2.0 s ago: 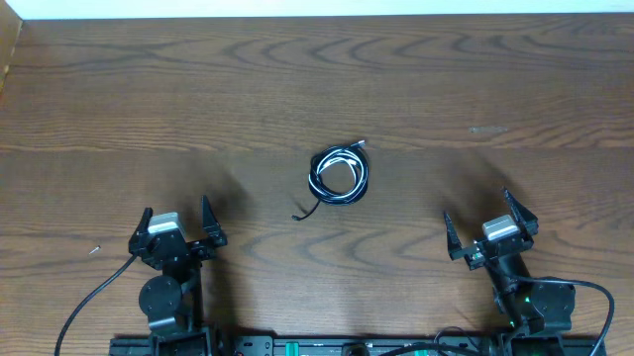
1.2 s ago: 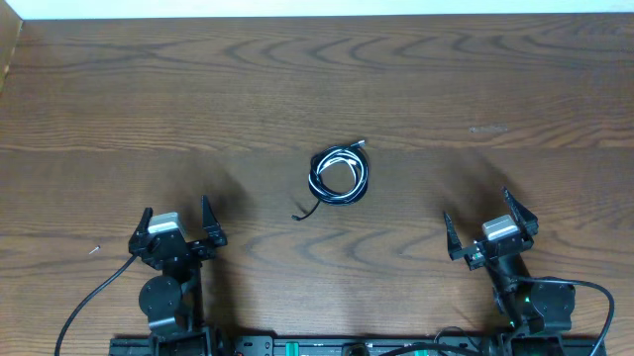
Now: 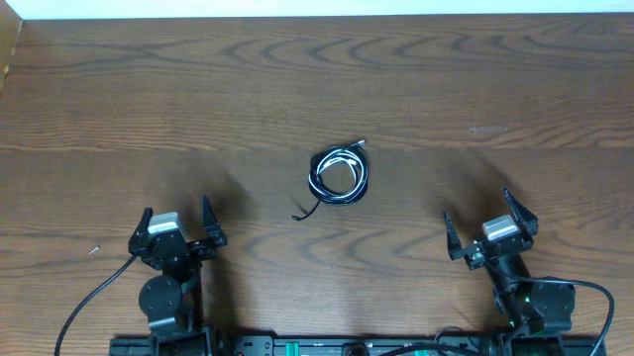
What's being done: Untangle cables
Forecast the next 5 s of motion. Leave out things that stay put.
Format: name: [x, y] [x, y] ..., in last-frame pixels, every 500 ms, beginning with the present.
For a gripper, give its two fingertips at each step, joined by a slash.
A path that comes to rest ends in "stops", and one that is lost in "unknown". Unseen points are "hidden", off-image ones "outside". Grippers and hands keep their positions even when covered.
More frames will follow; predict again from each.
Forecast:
robot's left gripper: [153, 210]/[205, 199] [153, 210]/[205, 199] [153, 210]/[205, 199] [153, 210]/[205, 199] [153, 210]/[205, 199] [153, 210]/[205, 199] [153, 210]/[205, 199] [156, 196]/[209, 188] [157, 167]/[209, 160] [177, 142]/[228, 137] [235, 135]/[281, 139]
robot's right gripper: [445, 212]/[498, 191] [445, 212]/[498, 191] [445, 212]/[498, 191] [445, 212]/[498, 191] [445, 212]/[498, 191] [445, 212]/[498, 191] [444, 213]/[497, 191] [443, 213]/[495, 189] [430, 180]/[476, 150] [399, 131]/[429, 105] [383, 128]/[410, 107]

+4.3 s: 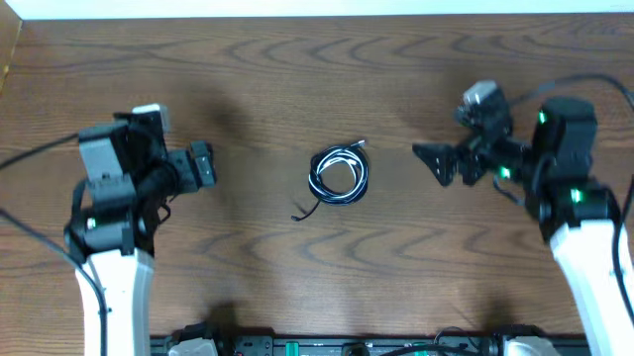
long black cable: [337, 178] [337, 178] [337, 178] [336, 178] [335, 178] [333, 178] [331, 178] [325, 160] [327, 144] [332, 129] [334, 108]
white cable: [338, 172] [338, 172] [338, 172] [338, 172] [337, 173] [336, 173] [334, 173] [328, 158] [323, 152] [322, 146] [329, 130]
short black cable: [340, 175] [340, 175] [340, 175] [340, 175] [338, 176] [337, 176] [335, 176] [328, 161] [325, 154] [324, 147] [328, 133]
robot's left gripper: [158, 157]/[210, 149] [220, 132]/[267, 135] [239, 128]/[284, 130] [275, 141]/[314, 141] [293, 157]/[319, 155] [298, 165]/[316, 163] [309, 164]/[311, 164] [313, 134]/[314, 134] [335, 101]/[337, 101] [346, 74]/[347, 74] [345, 30]/[347, 31]
robot's right gripper: [414, 146]/[450, 117] [384, 124]/[411, 100] [386, 126]/[414, 107] [393, 122]/[424, 111] [396, 122]/[425, 111] [396, 122]/[425, 111] [396, 125]/[425, 115] [397, 124]/[425, 117] [382, 124]/[410, 117] stops

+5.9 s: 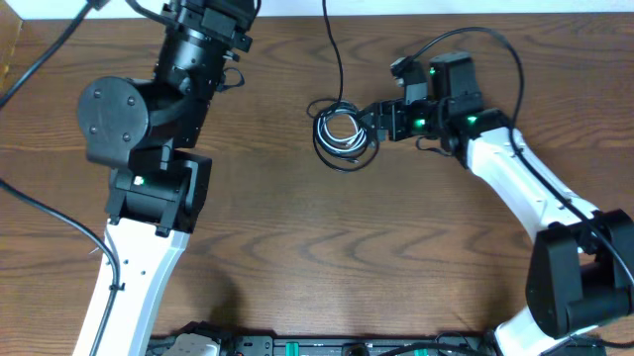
long black cable: [337, 99] [329, 104] [327, 106] [327, 107] [354, 99] [381, 91] [388, 91] [385, 99] [367, 121] [358, 140] [365, 155]
white cable: [342, 132] [346, 149] [349, 150] [355, 154] [366, 134] [378, 113] [379, 135] [377, 175] [379, 215] stops
short black cable: [344, 137] [354, 152] [358, 153] [360, 156] [374, 136] [389, 116] [390, 136] [389, 173] [392, 212] stops
robot's left gripper: outside outside outside outside outside outside outside [220, 7]/[223, 7] [227, 45]/[230, 44] [257, 79]/[258, 79] [256, 95]/[301, 99]
robot's right gripper: [355, 118]/[382, 112] [343, 122]/[369, 115] [330, 150]/[354, 132] [304, 160]/[321, 137] [303, 132]/[303, 132] [366, 46]/[366, 46] [378, 58]/[378, 58] [434, 28]/[434, 28] [433, 56]/[433, 56] [399, 75]/[399, 75] [391, 89]/[391, 89]

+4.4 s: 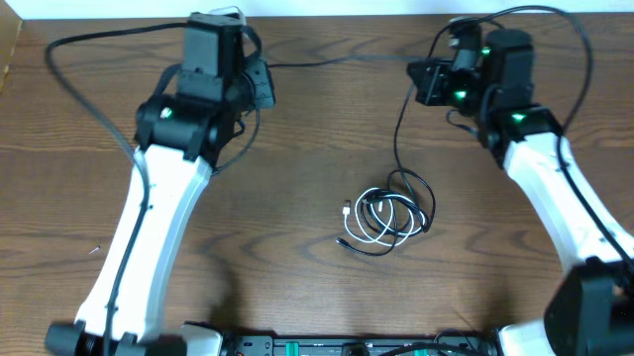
long black cable: [357, 136] [363, 152] [370, 167] [371, 170] [371, 170] [369, 169] [352, 158] [326, 148] [317, 150] [315, 147] [293, 141]
white cable: [382, 216] [382, 216] [382, 216] [382, 216] [382, 216] [382, 215] [370, 205] [348, 190] [341, 189] [345, 188] [352, 182]
short black cable: [395, 213] [395, 213] [395, 213] [395, 213] [395, 213] [395, 212] [387, 202] [372, 189] [365, 188] [370, 185] [377, 182]
robot's left gripper: [251, 74]/[253, 74] [249, 95]/[294, 97] [317, 122]/[353, 131] [344, 146]/[383, 148] [363, 168]/[395, 170] [377, 165]/[379, 165] [338, 124]/[340, 124] [323, 87]/[325, 86] [323, 87]/[325, 86] [323, 82]/[325, 82] [246, 16]/[248, 16]
robot's right gripper: [406, 69]/[406, 69] [392, 89]/[392, 89] [390, 91]/[390, 91] [390, 93]/[390, 93] [390, 95]/[390, 95] [391, 98]/[391, 98] [387, 95]/[416, 99] [373, 134]/[396, 127] [351, 165]/[368, 154] [365, 167]/[365, 167] [383, 170]/[383, 170]

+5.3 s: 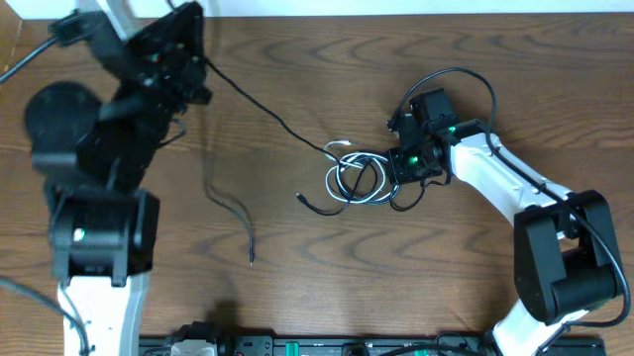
long black cable: [263, 138] [259, 135] [240, 123] [222, 129] [220, 122] [240, 113] [254, 116] [256, 117] [257, 133] [259, 154] [269, 141]
white cable: [359, 175] [378, 167] [414, 139] [415, 152] [381, 166] [351, 170] [351, 170] [348, 172] [356, 174] [367, 175] [369, 176]
short black cable: [382, 180] [400, 172] [436, 145] [440, 153] [411, 168] [384, 175] [384, 175] [380, 177] [386, 175] [396, 173] [398, 173]
robot's left gripper: [189, 7]/[191, 7] [145, 4]/[147, 4] [108, 21]/[110, 20] [78, 50]/[80, 48] [79, 4]/[80, 3] outside outside outside [171, 3]/[172, 2] [192, 100]/[199, 95] [177, 119]/[211, 106]
robot's right gripper: [389, 173]/[389, 173] [404, 167]/[404, 167] [444, 128]/[444, 128] [469, 128]/[469, 128] [430, 136]/[460, 139] [388, 125]/[410, 119] [320, 139]/[338, 123] [294, 160]/[306, 146] [318, 154]/[328, 148] [387, 121]/[401, 120] [393, 129]/[412, 128]

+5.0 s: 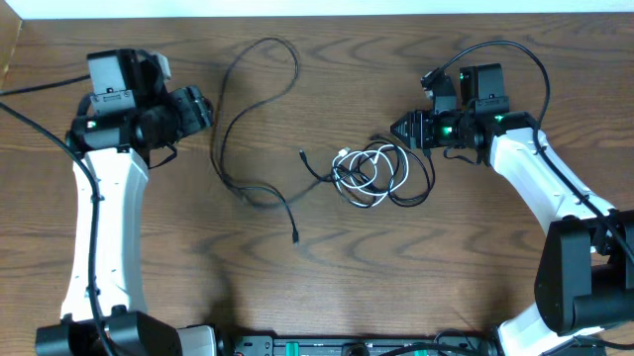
long black cable: [269, 141] [269, 141] [269, 141] [269, 141] [269, 141] [269, 141] [269, 141] [268, 140] [265, 135] [267, 131] [267, 129]
white cable: [369, 176] [369, 176] [369, 176] [369, 176] [369, 176] [369, 176] [369, 176] [369, 175] [362, 158] [339, 108] [329, 91]
short black cable: [398, 173] [398, 173] [398, 173] [398, 173] [398, 173] [398, 173] [398, 173] [397, 172] [386, 162] [354, 129] [337, 125]
robot's left gripper: [177, 119]/[211, 106] [257, 146]/[292, 153] [281, 172]/[309, 187] [291, 169]/[311, 190] [300, 170]/[316, 192] [305, 177]/[319, 197] [305, 182]/[317, 199] [312, 188]/[313, 189] [310, 134]/[311, 135] [308, 78]/[310, 79] [308, 73]/[310, 74]
robot's right gripper: [393, 129]/[412, 128] [397, 135]/[419, 134] [397, 139]/[420, 137] [397, 139]/[423, 136] [397, 139]/[424, 136] [397, 139]/[424, 136] [397, 139]/[424, 136] [397, 139]/[424, 136] [394, 138]/[421, 135] [381, 120]/[402, 115] [354, 108]/[373, 98]

